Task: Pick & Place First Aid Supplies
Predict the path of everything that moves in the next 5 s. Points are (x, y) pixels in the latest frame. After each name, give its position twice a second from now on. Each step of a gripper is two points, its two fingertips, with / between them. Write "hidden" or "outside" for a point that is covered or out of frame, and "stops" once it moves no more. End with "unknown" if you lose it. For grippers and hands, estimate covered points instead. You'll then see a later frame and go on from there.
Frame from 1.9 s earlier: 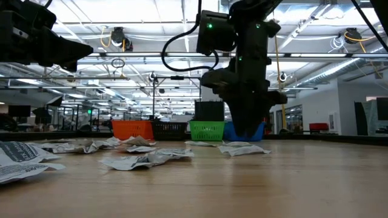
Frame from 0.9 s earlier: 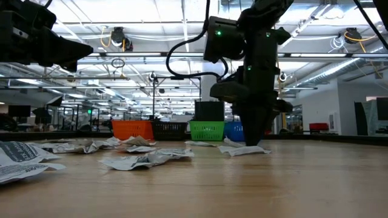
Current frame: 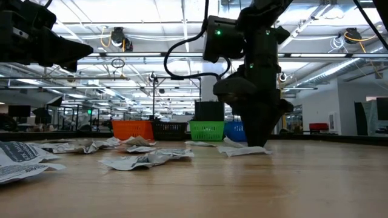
small white packet: (239, 144) (230, 127) (229, 101) (233, 109) (222, 108) (214, 119) (212, 125) hidden hidden hidden hidden
robot's right gripper: (254, 149)/(260, 149) (242, 128)/(242, 128) (232, 100)/(232, 100) (232, 107)/(232, 107) (226, 106)/(226, 106) (213, 121)/(213, 121) (211, 121)/(217, 122) (227, 108)/(232, 110) (241, 105)/(243, 107) (251, 94)/(247, 98) (258, 100)/(248, 104)

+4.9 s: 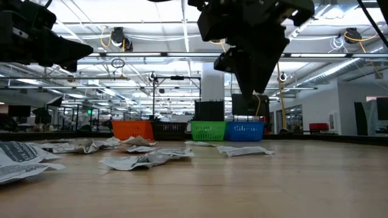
white wrapped bandage: (245, 151) (245, 150) (244, 149) (243, 113) (243, 93) (241, 105) (221, 111) (210, 118) (209, 122) hidden hidden
robot's right gripper: (259, 90)/(249, 95) (269, 137)/(257, 137) (265, 151)/(261, 150) (255, 110)/(255, 110) (249, 94)/(249, 94) (252, 102)/(252, 102) (232, 112)/(232, 112) (211, 117)/(211, 117) (209, 120)/(215, 120) (215, 111)/(221, 112) (240, 112)/(247, 111)

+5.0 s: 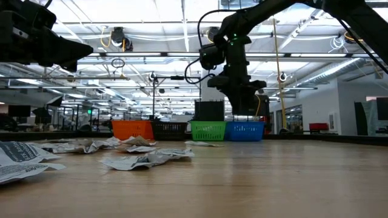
white wrapped bandage: (203, 144) (203, 144) (203, 144) (203, 143) (203, 142) (207, 131) (220, 108) (222, 105) (217, 106) (211, 108) (207, 111)
robot's right gripper: (240, 112)/(247, 111) (220, 110)/(227, 110) (209, 105)/(216, 107) (206, 125)/(213, 125) (212, 145)/(219, 144) (225, 136)/(225, 136) (237, 103)/(237, 103) (230, 103)/(230, 103) (239, 109)/(239, 109) (219, 106)/(219, 106) (213, 110)/(213, 110)

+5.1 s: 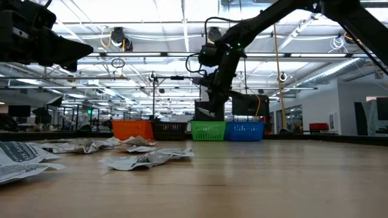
robot's right gripper: (211, 111)/(211, 111) (209, 118)/(211, 118) (204, 109)/(210, 110) (190, 92)/(195, 94) (222, 72)/(225, 72) (257, 65)/(260, 65) (276, 63)/(278, 65) (285, 71)/(287, 73) (292, 73)/(293, 75) (292, 70)/(293, 72) (292, 70)/(293, 71)

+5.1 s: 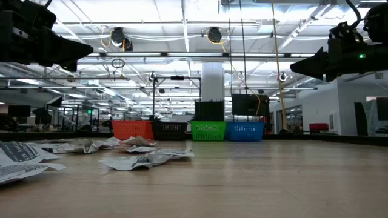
robot's left gripper: (93, 48)/(91, 47) (93, 45)/(91, 43) (110, 34)/(108, 32) (132, 57)/(131, 56) (139, 63)/(140, 61) (143, 79)/(144, 76) (141, 90)/(145, 84) (140, 98)/(145, 92) (136, 127)/(142, 128) (141, 142)/(146, 146) (147, 144)/(148, 144)

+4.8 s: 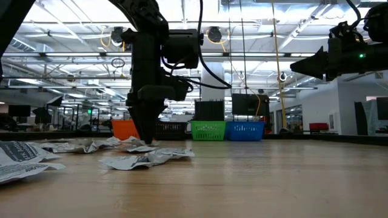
crumpled wipe packet: (145, 143) (145, 140) (133, 94) (133, 100) (148, 103) (165, 117) hidden hidden hidden hidden hidden
robot's left gripper: (146, 143)/(149, 145) (146, 140)/(146, 141) (135, 95)/(135, 95) (128, 102)/(128, 102) (150, 100)/(150, 100) (166, 118)/(167, 118) (169, 124)/(171, 124) (161, 114)/(167, 113) (155, 107)/(155, 107) (150, 114)/(146, 114) (143, 131)/(136, 132)

